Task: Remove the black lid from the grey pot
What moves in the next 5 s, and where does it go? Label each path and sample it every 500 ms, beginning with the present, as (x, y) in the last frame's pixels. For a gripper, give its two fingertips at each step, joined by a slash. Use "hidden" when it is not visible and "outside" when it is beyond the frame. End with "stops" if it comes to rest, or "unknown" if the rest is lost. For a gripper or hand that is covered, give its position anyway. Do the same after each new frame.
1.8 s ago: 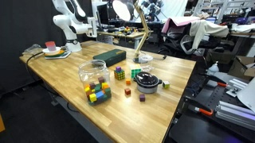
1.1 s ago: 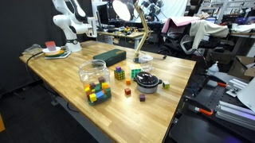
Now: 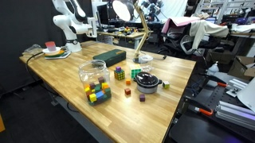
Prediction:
gripper: (191, 12)/(188, 16) (168, 31)/(166, 39) (153, 42)/(150, 50) (153, 43)/(150, 52) (153, 55)/(146, 61) (151, 59)/(143, 63) (152, 60)/(144, 64) (153, 68)/(144, 73) (150, 71)/(141, 74) stops

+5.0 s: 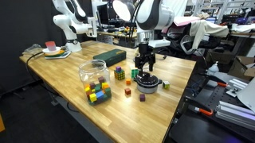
black pot lid: (147, 79) (147, 78) (147, 78) (145, 75) (153, 65) (161, 66) (170, 66) (174, 67) (173, 69) stops
gripper: (150, 71)/(142, 75) (150, 74)/(145, 76) (148, 74)/(145, 76) (147, 71)/(144, 72) (154, 62)/(151, 63) (168, 59)/(164, 59) (176, 61)/(171, 61) (177, 66)/(172, 66) (176, 67)/(171, 67) stops

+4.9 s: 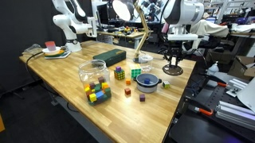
black pot lid: (173, 70) (170, 72) (170, 74) stops
gripper: (176, 67)/(171, 67) (172, 68)/(167, 68) (173, 72)/(168, 72) (175, 71)/(165, 71) (175, 71)/(165, 71) (175, 71)/(165, 71) (176, 70)/(163, 70) (176, 70)/(163, 70) (176, 69)/(163, 68) (179, 65)/(165, 66) (179, 60)/(166, 62)

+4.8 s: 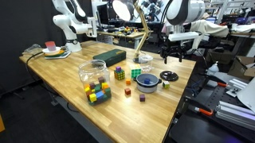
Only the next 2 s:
gripper: (179, 62)/(166, 63) (178, 59)/(167, 61) (181, 57)/(174, 61) (176, 53)/(174, 57) (177, 52)/(175, 57)

